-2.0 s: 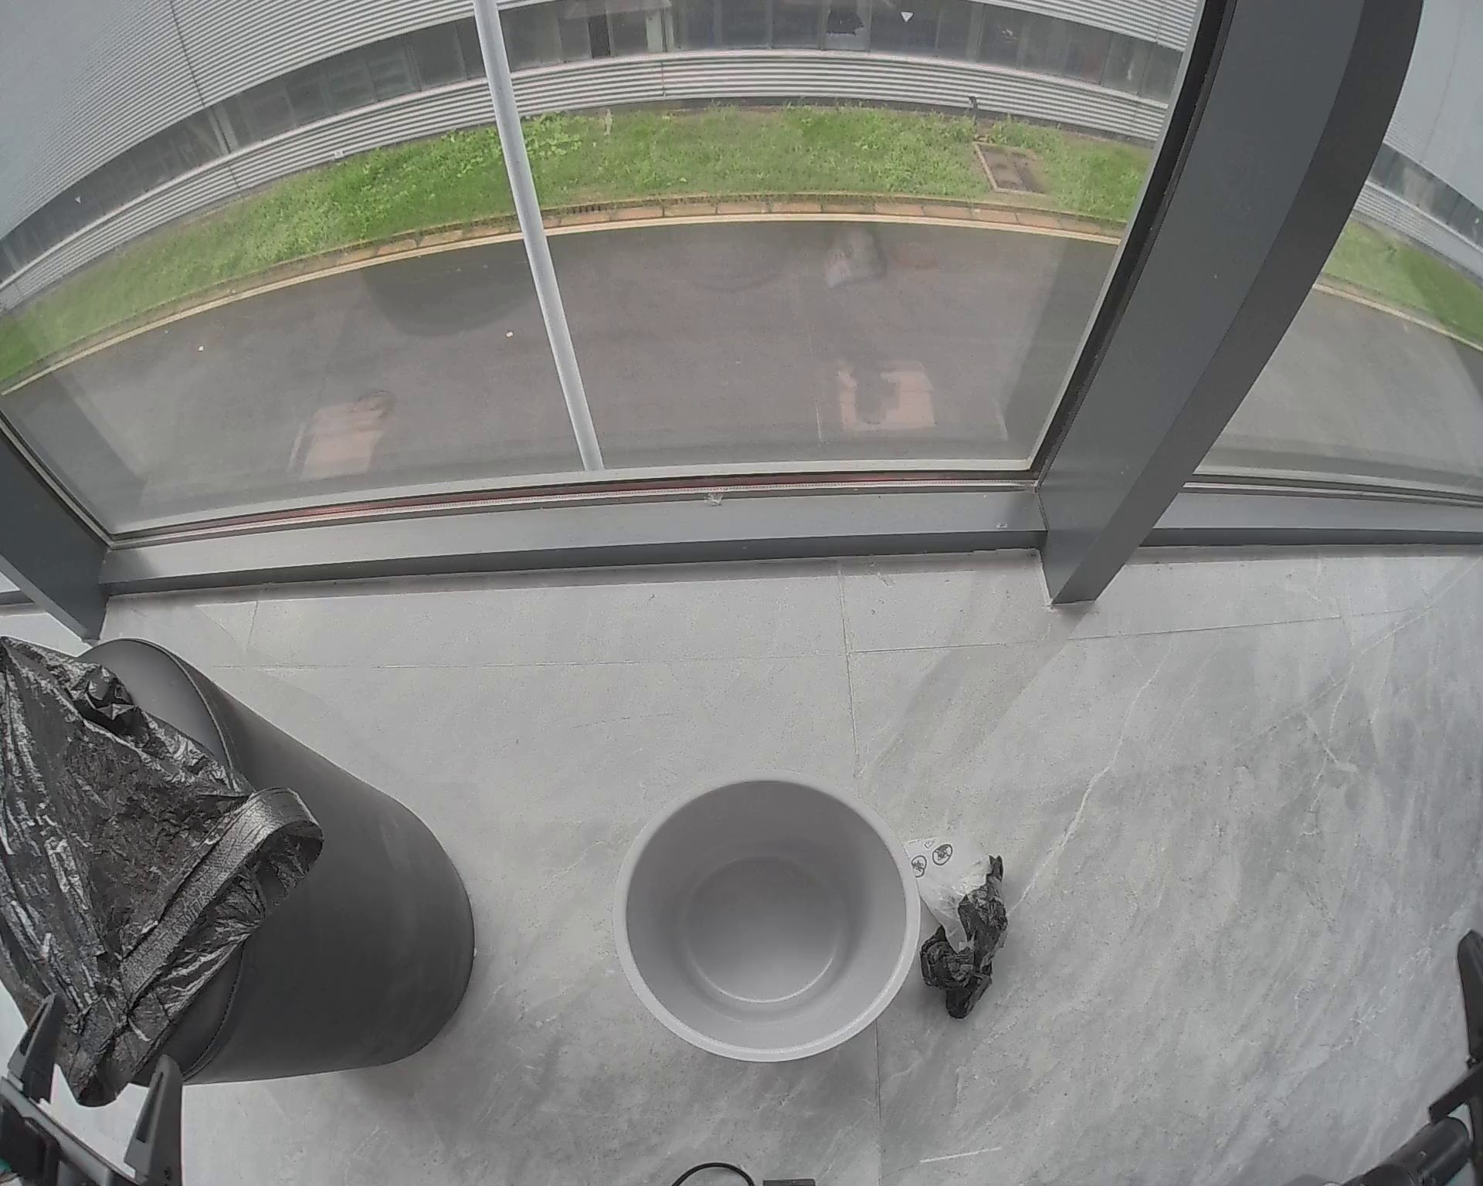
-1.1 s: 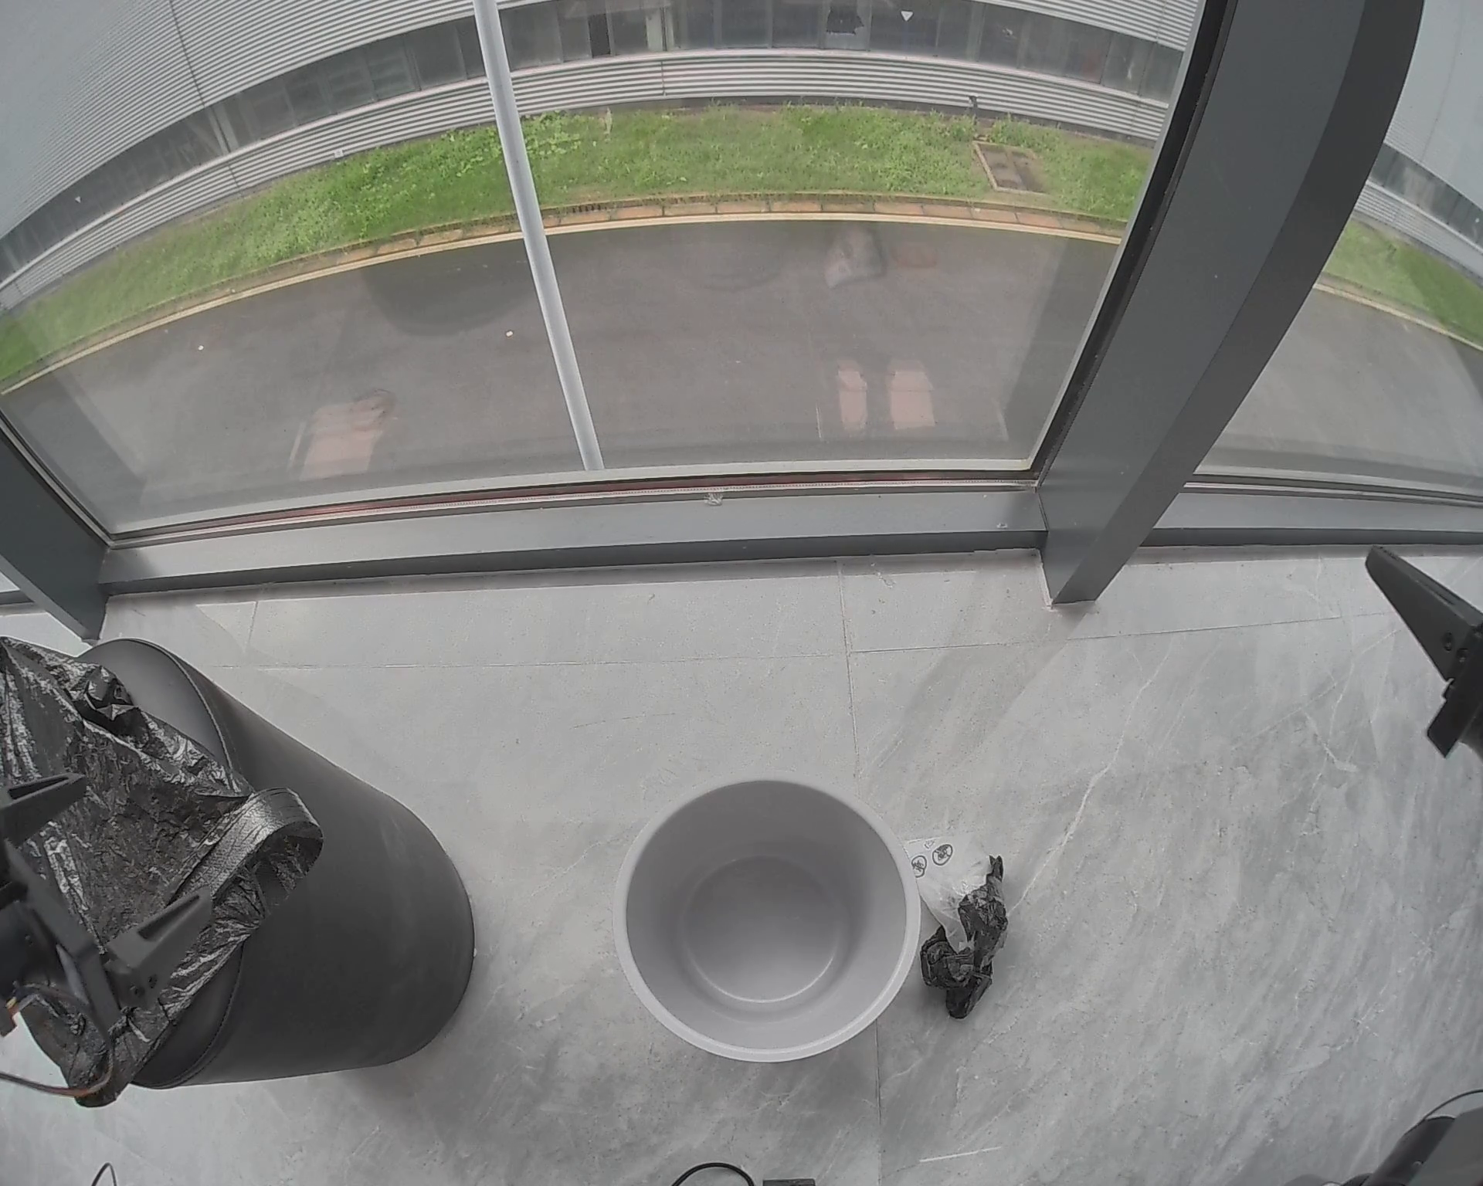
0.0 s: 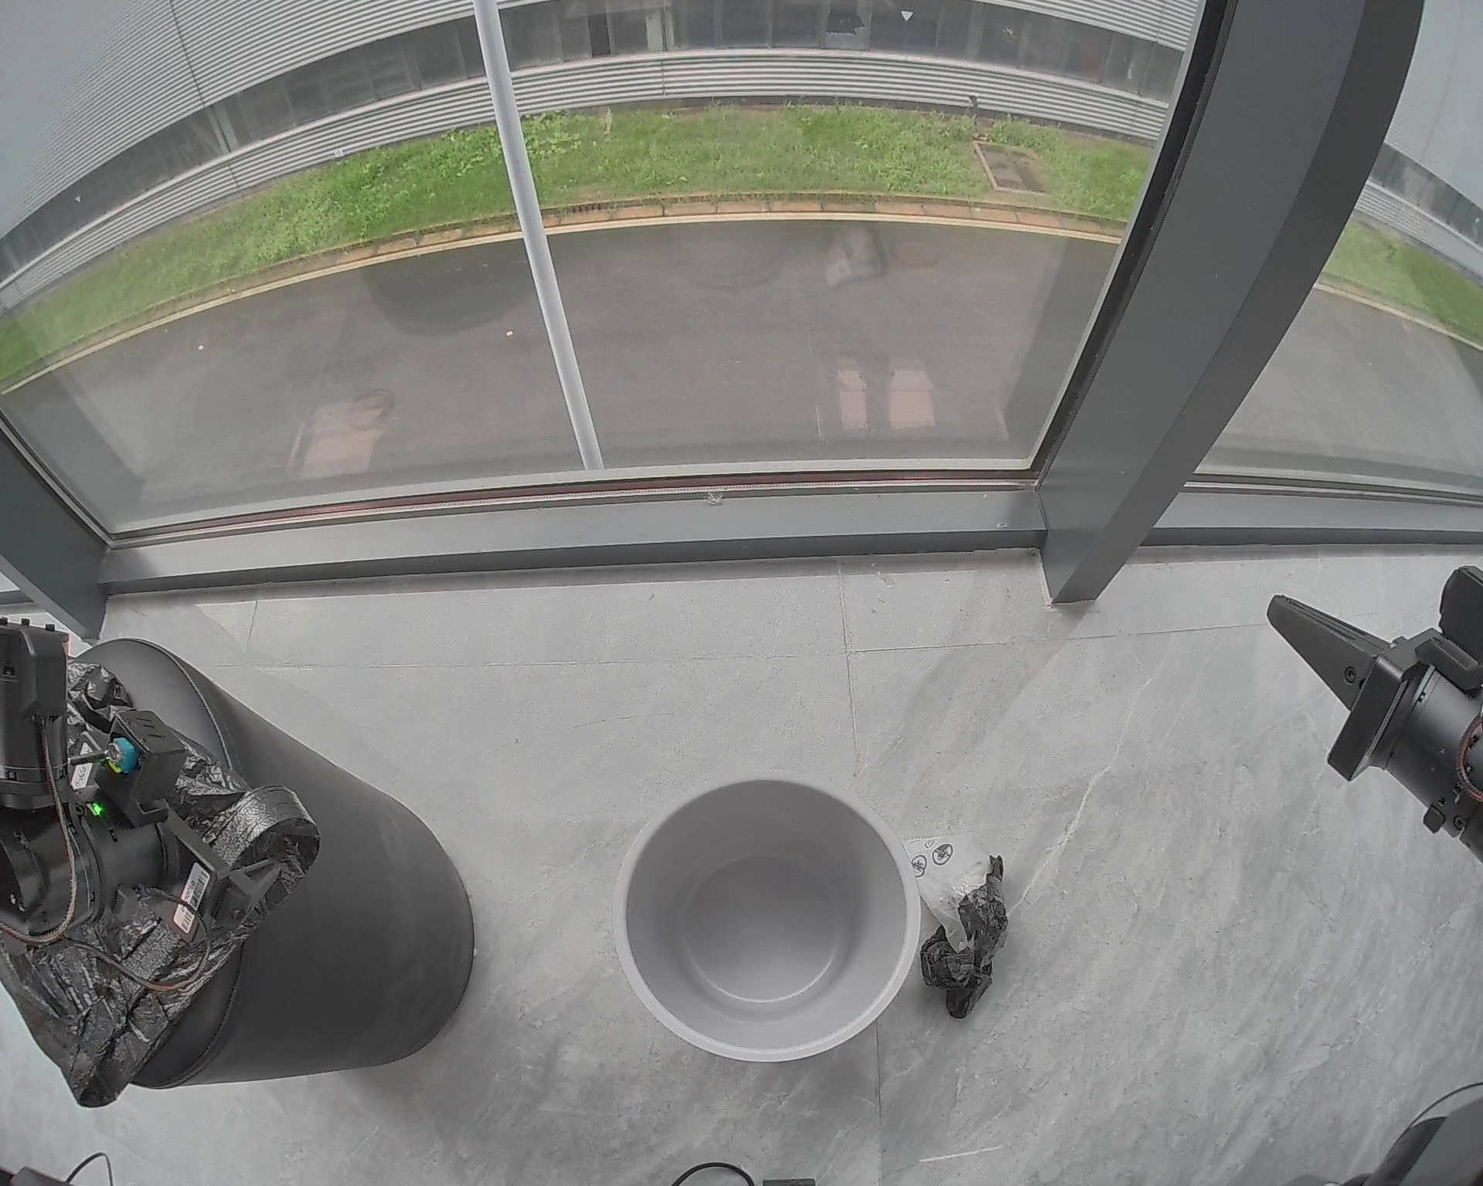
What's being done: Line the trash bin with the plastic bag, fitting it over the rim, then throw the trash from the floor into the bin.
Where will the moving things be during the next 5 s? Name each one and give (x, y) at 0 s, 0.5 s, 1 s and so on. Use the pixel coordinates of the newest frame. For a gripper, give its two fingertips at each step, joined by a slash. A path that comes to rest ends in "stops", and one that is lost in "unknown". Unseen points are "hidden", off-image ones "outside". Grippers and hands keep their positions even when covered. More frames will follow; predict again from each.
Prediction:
black plastic bag: (123, 857) (123, 857) (123, 859) (146, 862) (246, 776) (364, 664) (481, 536) (528, 486) (528, 489) (538, 504) (563, 535)
robot's left gripper: (170, 763)/(277, 866) (181, 752)/(288, 842) (220, 772)/(266, 806) (263, 721)/(269, 724) (229, 514)/(234, 512) (340, 468)/(345, 466) (512, 271)/(520, 266) (584, 258)/(593, 253) (579, 237)/(589, 231) stops
robot's right gripper: (1279, 605)/(1282, 604) (1278, 603)/(1282, 603) (1278, 603)/(1281, 603) (1269, 621)/(1272, 621) (1268, 634)/(1272, 633) (1209, 663)/(1213, 661) (1088, 639)/(1102, 631) (770, 731)/(929, 635) (635, 734)/(786, 651) (611, 720)/(749, 657) (646, 734)/(731, 696)

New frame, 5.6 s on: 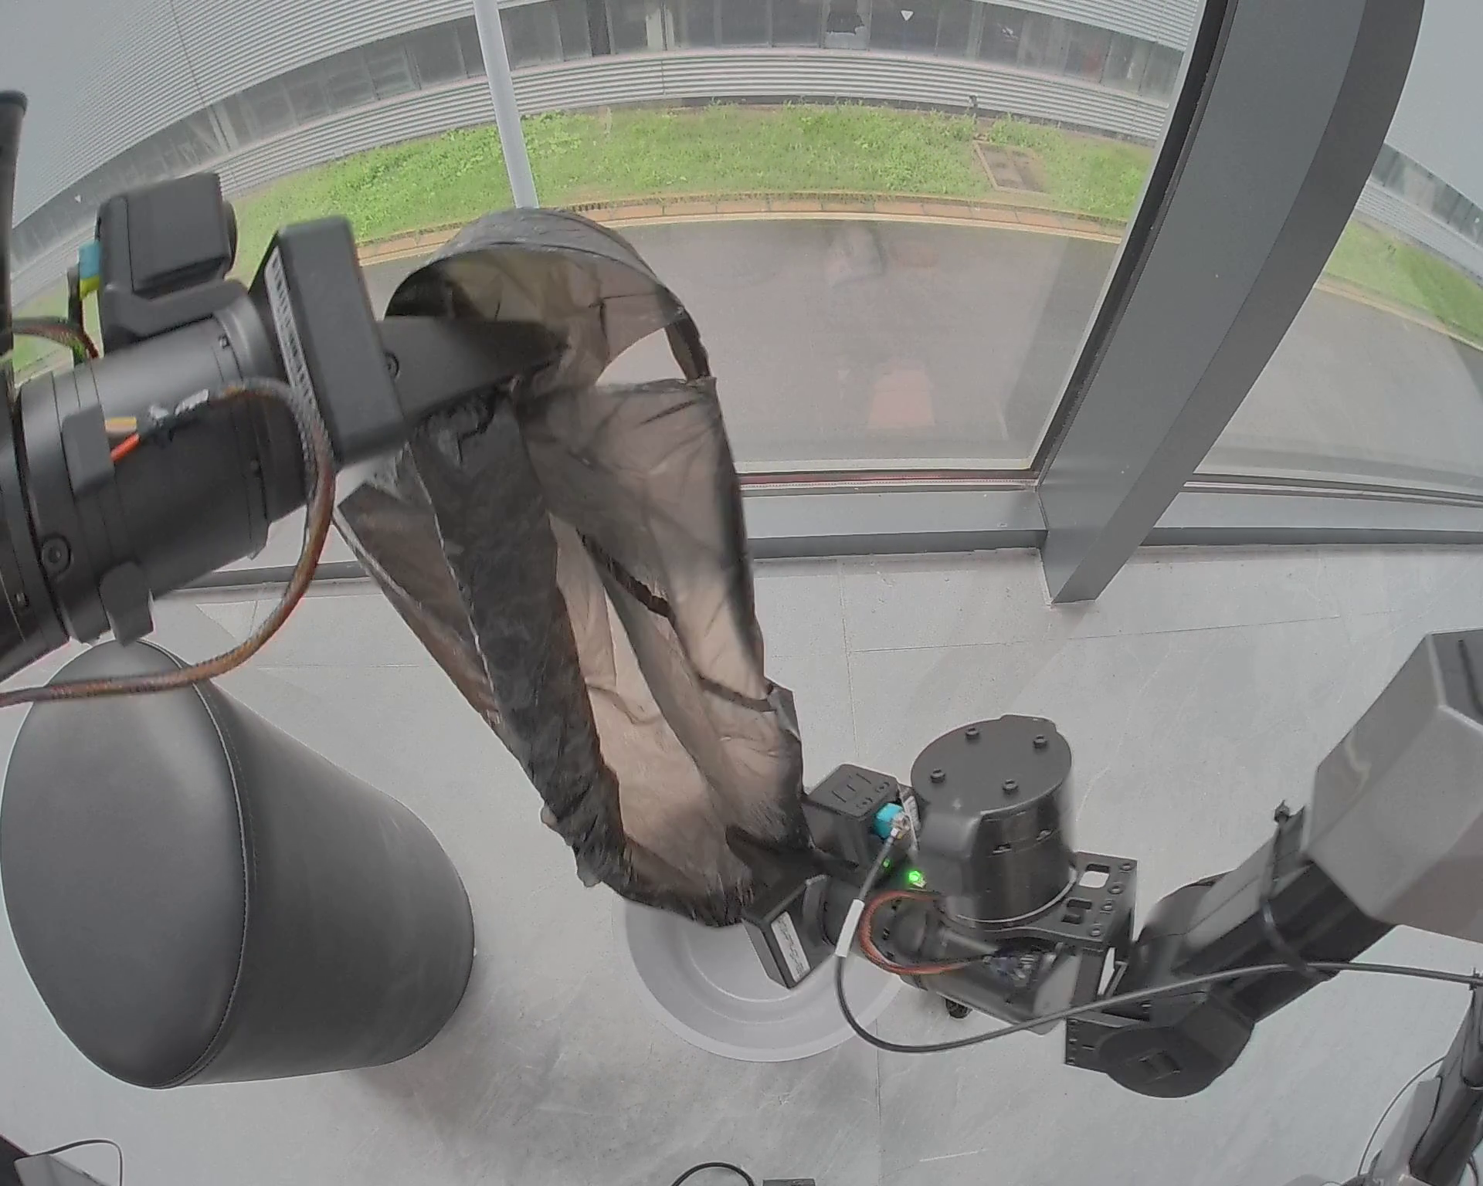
black plastic bag: (593, 572) (709, 820) (769, 920) (788, 967) (798, 977) (793, 957) (766, 928) (745, 909) (751, 930) (761, 955) (773, 958)
robot's left gripper: (550, 359)/(558, 354) (608, 634)/(614, 631) (685, 819)/(689, 819) (740, 877)/(745, 875) (780, 916)/(785, 913) (775, 877)/(779, 875) (723, 838)/(726, 835) (696, 798)/(699, 795) (672, 844)/(676, 841) (670, 905)/(674, 902) (656, 922)/(661, 920)
robot's right gripper: (733, 832)/(738, 827) (828, 982)/(832, 978) (872, 1051)/(876, 1047) (890, 1084)/(894, 1081) (891, 1095)/(895, 1093) (834, 999)/(838, 998) (790, 942)/(794, 941) (768, 909)/(773, 908) (835, 982)/(839, 981) (853, 965)/(857, 963) (885, 963)/(889, 961)

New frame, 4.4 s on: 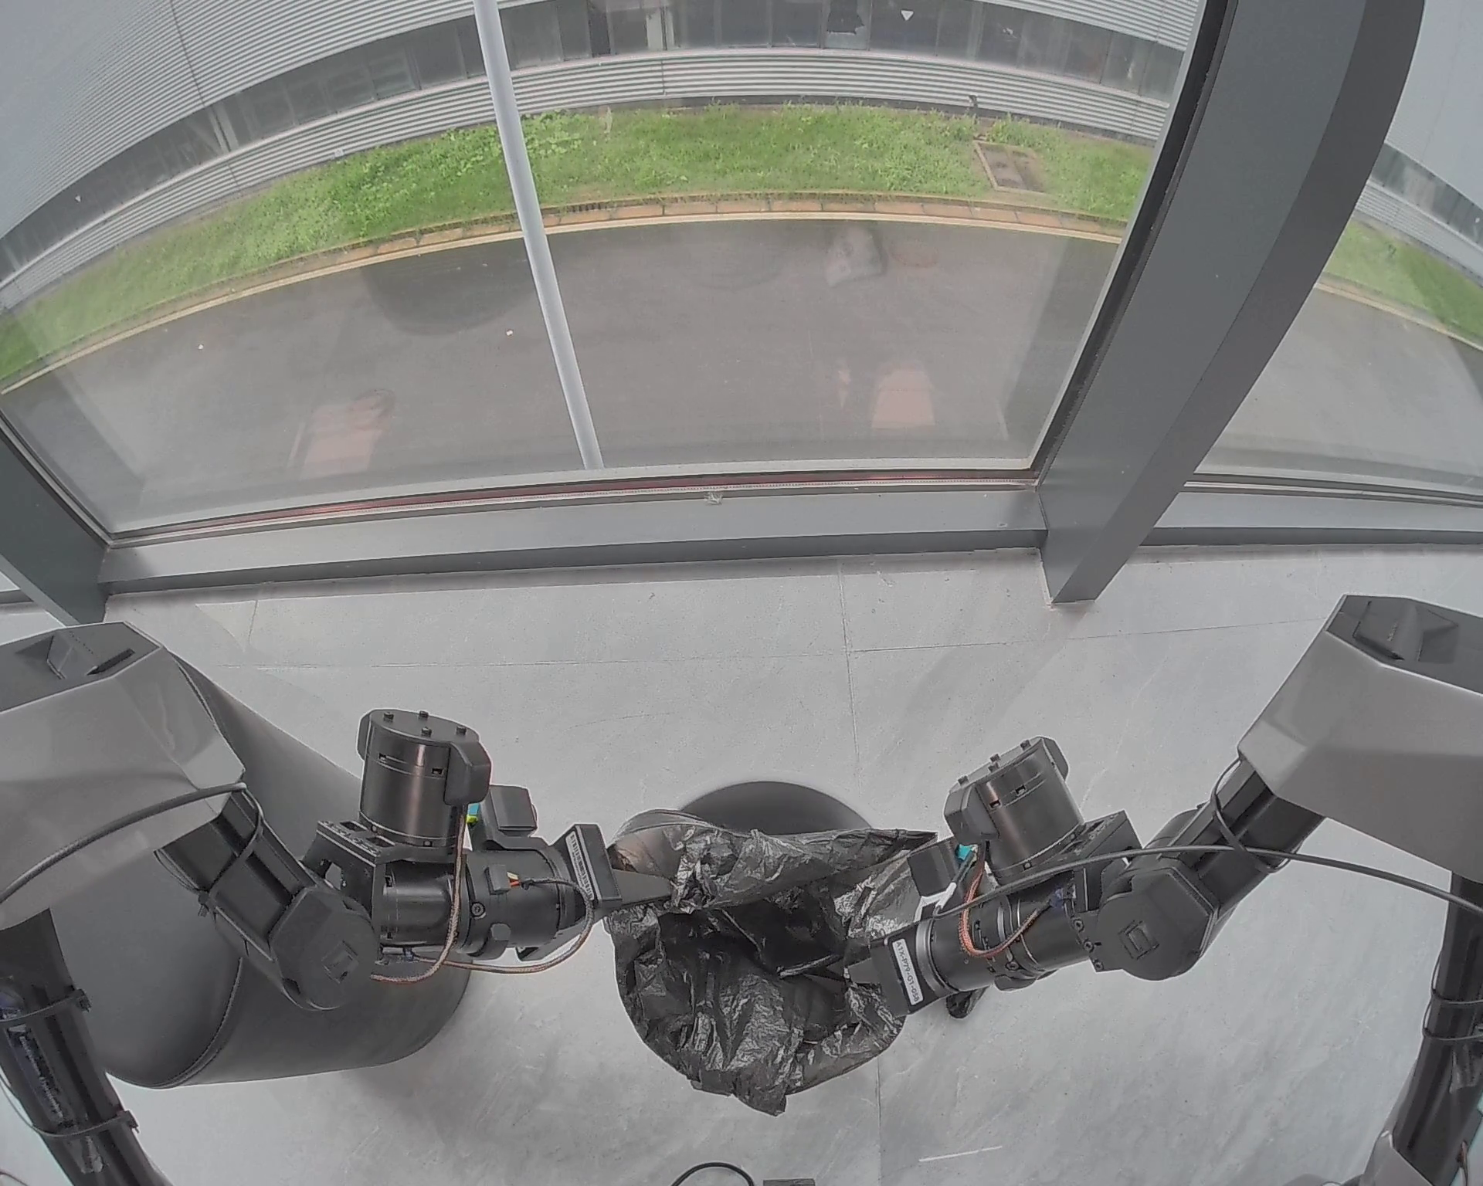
black plastic bag: (760, 952) (769, 961) (786, 949) stops
robot's left gripper: (667, 896)/(671, 893) (659, 921)/(664, 919) (656, 926)/(661, 924) (655, 927)/(660, 925) (655, 927)/(660, 926) (656, 919)/(661, 917) (656, 911)/(660, 909) (657, 913)/(661, 911) (655, 912)/(659, 910) (653, 912)/(658, 910) (655, 894)/(659, 892)
robot's right gripper: (855, 971)/(859, 969) (874, 965)/(878, 963) (918, 954)/(922, 952) (927, 949)/(931, 947) (891, 982)/(989, 936) (867, 904)/(974, 852) (833, 899)/(938, 845) (902, 915)/(1007, 857) (945, 934)/(1048, 876) (937, 905)/(1043, 852) (845, 887)/(956, 826)

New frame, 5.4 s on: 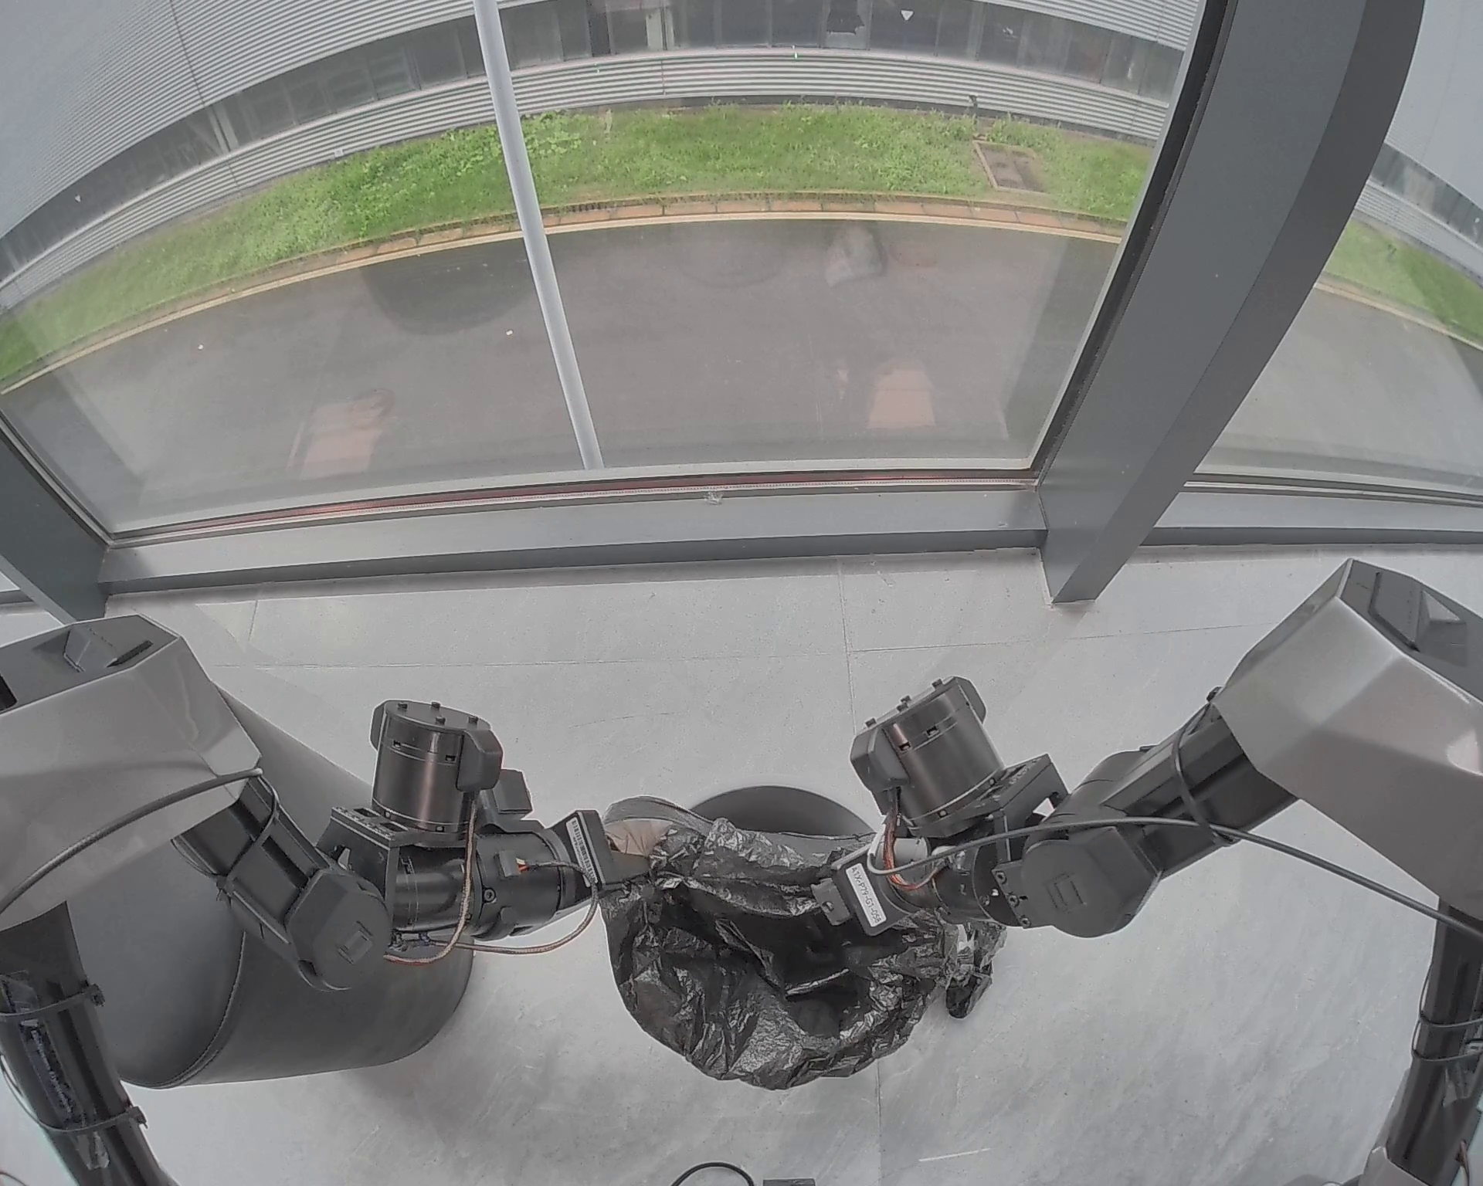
black plastic bag: (774, 945) (762, 915) (760, 910) (757, 908) (756, 906) (759, 907) (760, 904) (760, 909) stops
robot's left gripper: (644, 872)/(649, 870) (639, 822)/(643, 820) (638, 829)/(642, 827) (629, 818)/(632, 816) (622, 831)/(626, 829) (582, 845)/(666, 810) (543, 837)/(627, 807) (531, 844)/(611, 814) (539, 859)/(619, 833) (524, 861)/(609, 832) (524, 856)/(613, 827)
robot's right gripper: (823, 884)/(933, 825) (798, 786)/(911, 746) (795, 762)/(908, 728) (804, 753)/(914, 721) (799, 756)/(909, 725) (799, 755)/(909, 725) (794, 740)/(905, 712) (795, 750)/(904, 722) (797, 745)/(906, 719) (782, 758)/(899, 723) (747, 863)/(863, 817)

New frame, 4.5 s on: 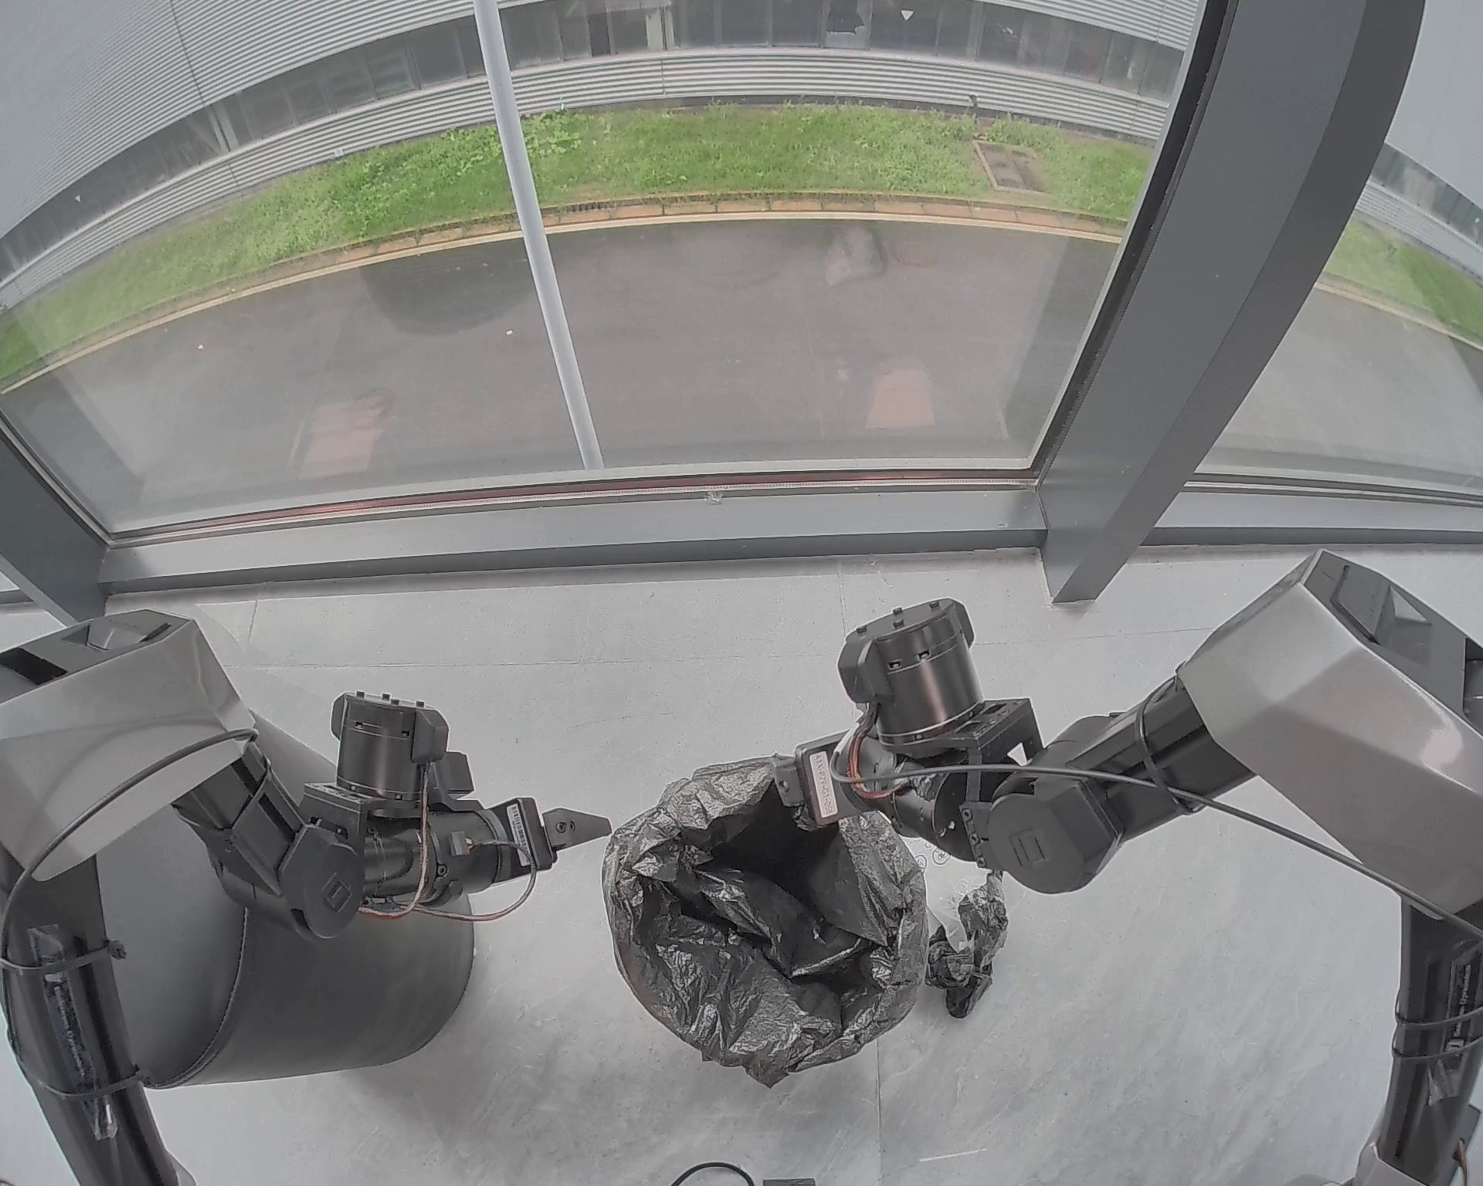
robot's left gripper: (524, 861)/(609, 832) (524, 856)/(613, 827) (525, 834)/(609, 801) (524, 842)/(608, 809) (524, 844)/(608, 811) (522, 846)/(606, 812) (524, 851)/(608, 818) (525, 854)/(608, 821) (526, 856)/(609, 824) (508, 812)/(596, 784) (305, 775)/(414, 780)
robot's right gripper: (782, 758)/(899, 723) (747, 863)/(863, 817) (734, 902)/(846, 854) (743, 892)/(846, 847) (729, 905)/(836, 855) (696, 938)/(802, 874) (722, 974)/(823, 908) (748, 989)/(844, 926) (745, 959)/(845, 899) (771, 953)/(891, 883) (950, 849)/(1080, 791)

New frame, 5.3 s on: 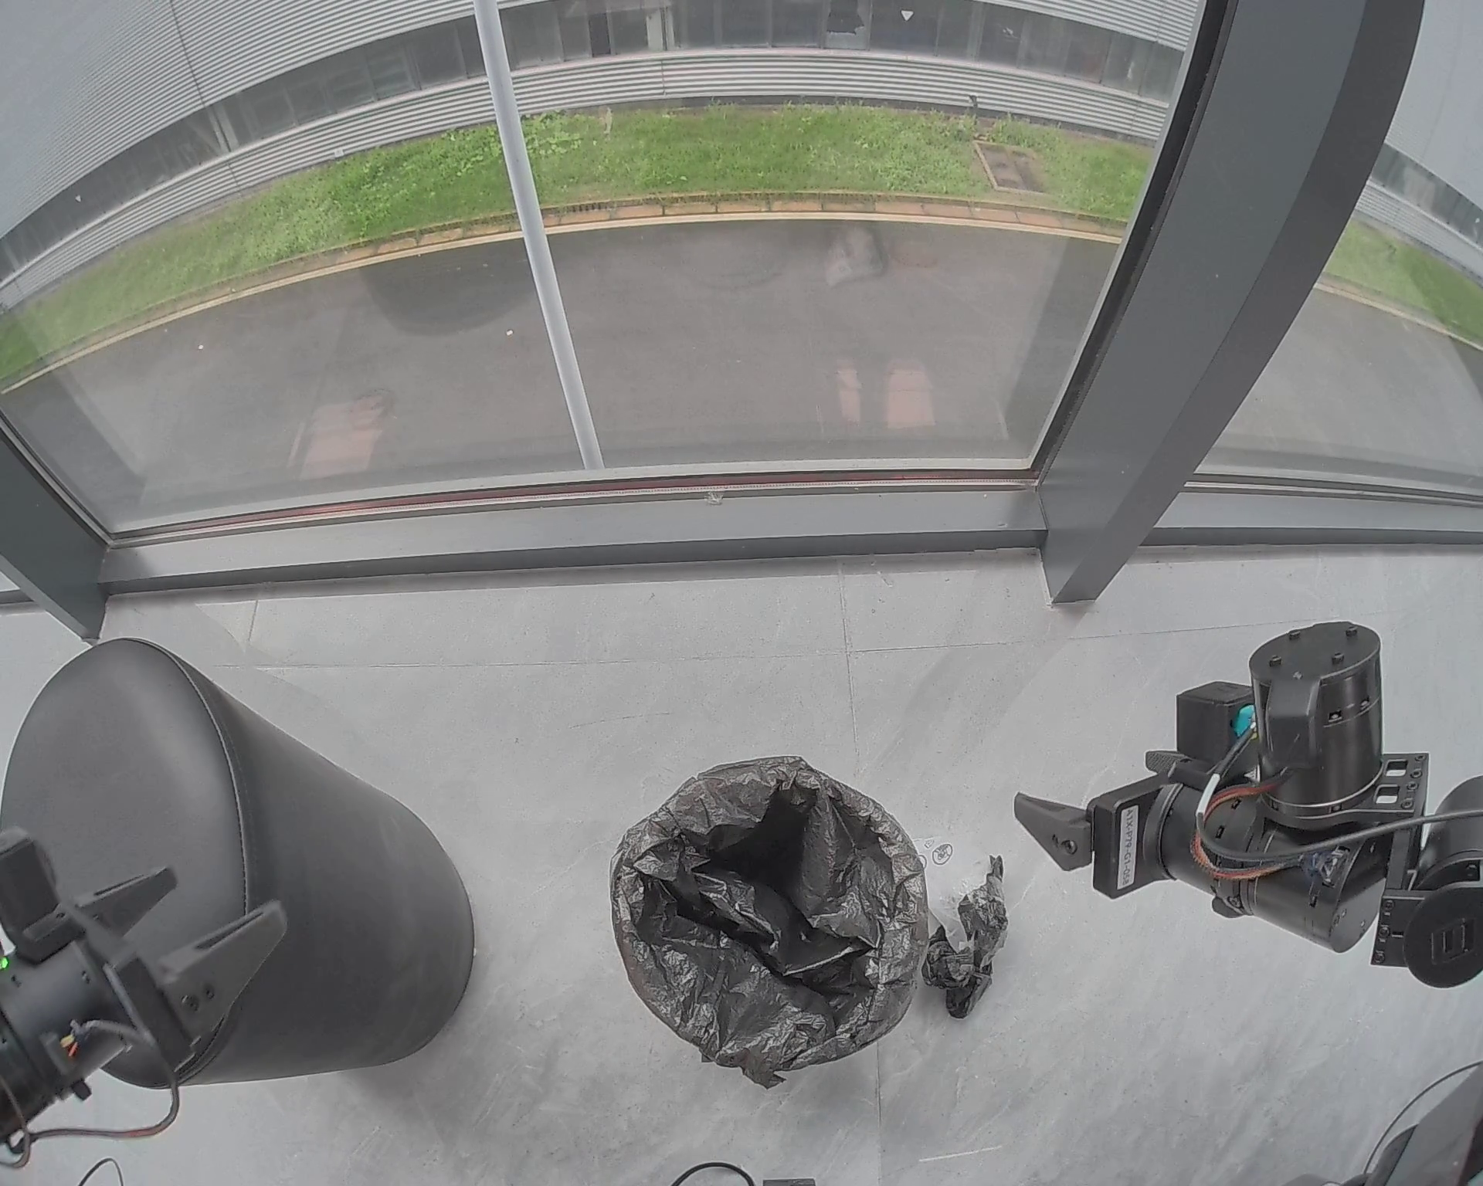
robot's left gripper: (182, 882)/(283, 916) (88, 1001)/(175, 1025) (24, 1009)/(109, 1012) (47, 1006)/(149, 1037) (99, 1012)/(217, 1089) (98, 1025)/(206, 1079) (84, 1022)/(191, 1076) stops
robot's right gripper: (1023, 800)/(1147, 760) (1014, 762)/(1131, 745) (986, 778)/(1101, 760) (955, 750)/(1067, 731) (933, 732)/(1043, 712) (950, 729)/(1056, 711) (929, 739)/(1027, 723) (906, 767)/(1001, 749) (884, 729)/(977, 713) (874, 718)/(965, 703) (881, 761)/(970, 741)

